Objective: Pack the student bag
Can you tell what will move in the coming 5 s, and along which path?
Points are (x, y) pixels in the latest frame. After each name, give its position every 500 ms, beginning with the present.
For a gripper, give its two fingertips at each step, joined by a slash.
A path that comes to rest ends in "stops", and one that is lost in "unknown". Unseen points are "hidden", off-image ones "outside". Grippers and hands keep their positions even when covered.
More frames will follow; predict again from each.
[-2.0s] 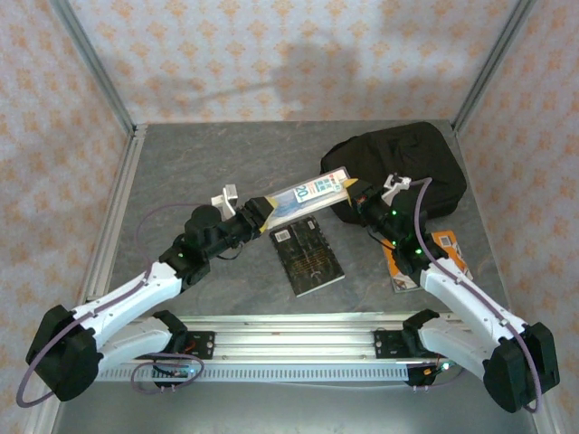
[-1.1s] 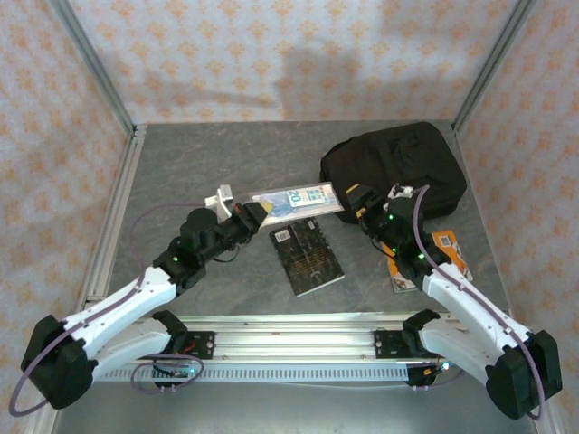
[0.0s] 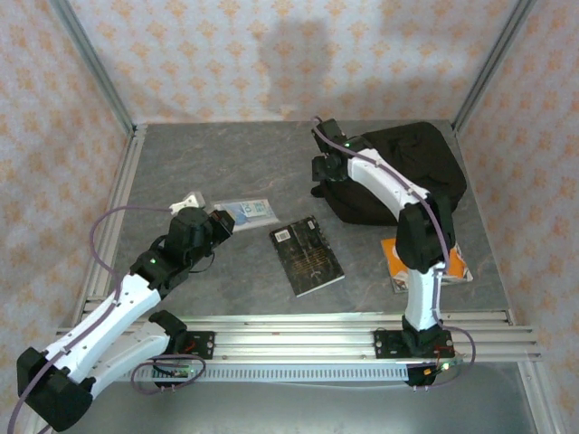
clear plastic stationery case: (244, 214) (247, 214) (262, 203) (302, 184) (351, 181) (379, 193) (388, 184) (380, 178) (362, 184) hidden hidden
black backpack: (394, 173) (394, 173) (392, 173) (388, 176) (386, 177) (389, 179) (396, 166) (390, 160) (375, 166) (366, 171) (367, 171)
robot's left gripper: (228, 216)/(229, 216) (229, 215)/(229, 215) (239, 215)/(240, 215) (283, 181)/(284, 180) (329, 179)/(329, 178) (382, 192)/(392, 182) (360, 178)/(377, 167) (340, 177)/(360, 168) (292, 178)/(315, 166) (267, 210)/(291, 199) (268, 254)/(289, 245)
robot's right gripper: (321, 173)/(342, 172) (338, 177)/(338, 177) (353, 154)/(353, 154) (361, 145)/(361, 145) (362, 144)/(362, 144) (364, 147)/(364, 147) (397, 122)/(397, 122) (411, 93)/(411, 93) (337, 126)/(337, 126) (325, 148)/(339, 151) (336, 218)/(350, 220)

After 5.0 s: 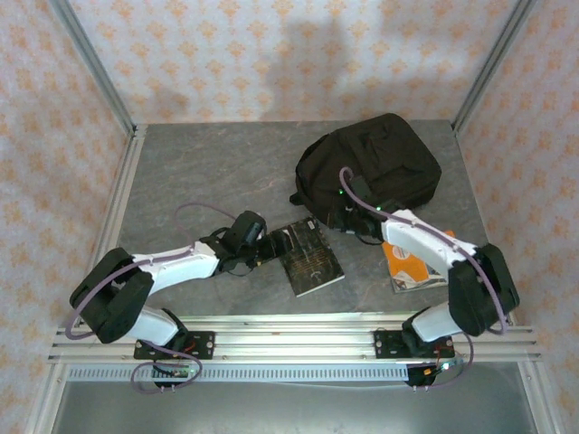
black paperback book: (307, 256) (307, 256) (304, 259) (302, 260) (299, 260) (298, 252) (296, 235) (295, 228) (294, 223) (293, 220) (294, 218)
robot's left gripper: (268, 254)/(289, 245) (273, 257)/(291, 248) (274, 257)/(290, 249) (274, 257)/(290, 249) (274, 257)/(291, 249) (265, 252)/(286, 241) (276, 240)/(292, 228) (279, 225)/(281, 224) (278, 219)/(279, 218) (276, 216)/(277, 215) (276, 215)/(277, 213)
robot's right gripper: (335, 219)/(350, 221) (317, 239)/(330, 241) (311, 240)/(322, 243) (310, 239)/(318, 242) (315, 247)/(315, 247) (316, 236)/(316, 236) (314, 221)/(314, 222) (316, 217)/(317, 218) (313, 204)/(328, 218) (306, 191)/(314, 210) (305, 195)/(308, 204)

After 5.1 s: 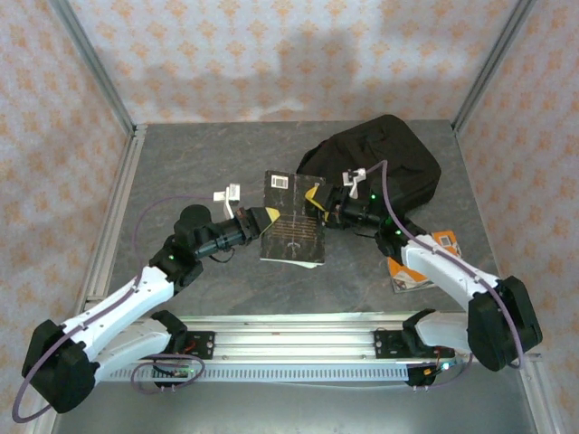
black paperback book: (294, 218) (296, 223) (294, 215) (291, 208) (291, 209) (293, 209) (315, 206) (333, 196) (333, 191) (331, 194) (310, 199)
robot's left gripper: (276, 215)/(277, 214) (278, 218)/(279, 217) (274, 213)/(275, 212) (273, 204)/(273, 203) (271, 207)/(272, 206) (273, 209)/(274, 207) (271, 210)/(278, 201) (278, 222)/(285, 207) (295, 221)/(301, 207) (305, 213)/(307, 204) (308, 209)/(308, 208)
robot's right gripper: (307, 195)/(309, 203) (310, 199)/(315, 207) (302, 195)/(311, 214) (295, 188)/(298, 207) (302, 194)/(305, 205) (308, 196)/(310, 202) (324, 197)/(325, 199) (357, 191)/(357, 194) (349, 187)/(348, 190) (348, 194)/(347, 197) (346, 193)/(346, 204)

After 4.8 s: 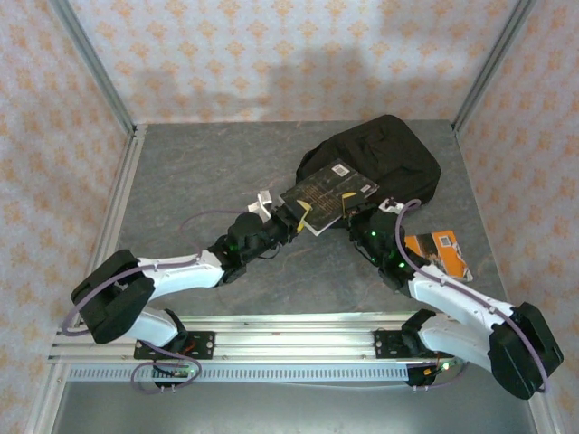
black paperback book: (329, 196) (281, 202) (238, 215) (225, 222) (226, 225) (232, 227) (239, 227) (251, 215) (267, 199) (275, 190) (292, 187)
robot's left gripper: (307, 211)/(309, 206) (284, 210)/(285, 209) (229, 224)/(232, 222) (218, 230)/(221, 228) (218, 231)/(221, 230) (223, 232)/(226, 230) (230, 232)/(233, 231) (240, 218)/(243, 217) (258, 202)/(260, 201) (265, 196)/(267, 195) (285, 194)/(287, 193)
robot's right gripper: (345, 196)/(345, 199) (351, 189)/(361, 206) (325, 175)/(349, 178) (300, 176)/(324, 174) (318, 175)/(323, 175) (331, 168)/(348, 166) (359, 165)/(365, 163) (369, 154)/(369, 154) (360, 157)/(360, 157) (357, 155)/(357, 155) (355, 158)/(358, 160)

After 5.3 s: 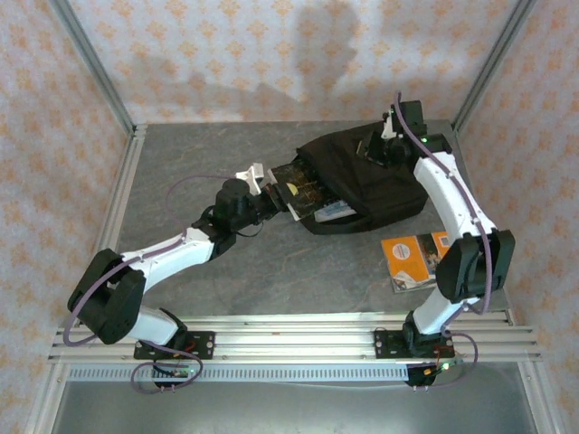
clear plastic stationery case: (343, 206) (343, 206) (343, 206) (343, 206) (343, 206) (343, 206) (343, 206) (343, 206) (338, 202) (334, 200) (331, 200)
black paperback book: (306, 185) (306, 185) (306, 185) (307, 184) (304, 191) (310, 191) (323, 182) (337, 171) (351, 177) (351, 180) (348, 181)
robot's left gripper: (293, 190)/(294, 189) (293, 187)/(295, 186) (293, 187)/(295, 186) (294, 188)/(295, 186) (290, 194)/(292, 193) (293, 197)/(295, 196) (298, 193)/(299, 191) (323, 179)/(324, 178) (350, 184)/(357, 174) (318, 176)/(331, 163) (280, 186)/(297, 177)
robot's right gripper: (362, 151)/(369, 154) (327, 157)/(344, 160) (320, 158)/(336, 161) (323, 152)/(339, 154) (338, 155)/(338, 155) (350, 146)/(351, 146) (349, 146)/(350, 146) (345, 148)/(345, 148) (337, 146)/(338, 146) (342, 143)/(347, 145) (352, 163)/(375, 169)

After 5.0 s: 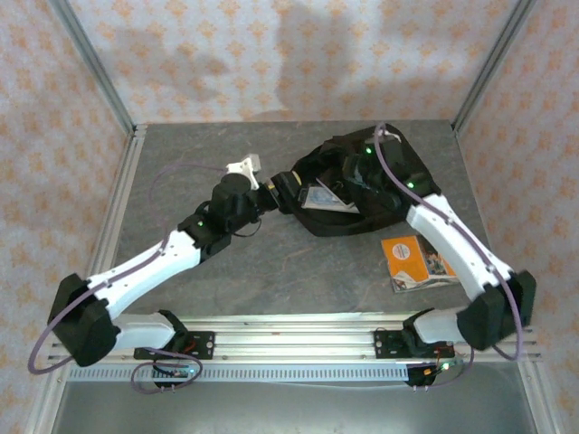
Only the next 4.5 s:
black backpack: (359, 182) (358, 181) (354, 178) (351, 176) stops
orange book: (425, 261) (425, 261) (400, 258) (375, 254) (350, 254) (324, 258) (319, 259) (319, 261) (306, 262) (298, 261)
robot's left gripper: (279, 187)/(297, 177) (287, 208)/(307, 204) (277, 229)/(297, 226) (265, 232)/(286, 228) (256, 234)/(279, 229) (269, 221)/(291, 217) (297, 228)/(316, 228) (298, 239)/(317, 240) (289, 243)/(308, 245) (272, 251)/(292, 252)
robot's right gripper: (353, 164)/(376, 170) (392, 217)/(423, 232) (390, 238)/(412, 261) (364, 227)/(383, 246) (293, 244)/(316, 258) (329, 235)/(352, 247) (360, 262)/(377, 272) (342, 266)/(359, 276) (337, 259)/(352, 269) (321, 244)/(338, 254)

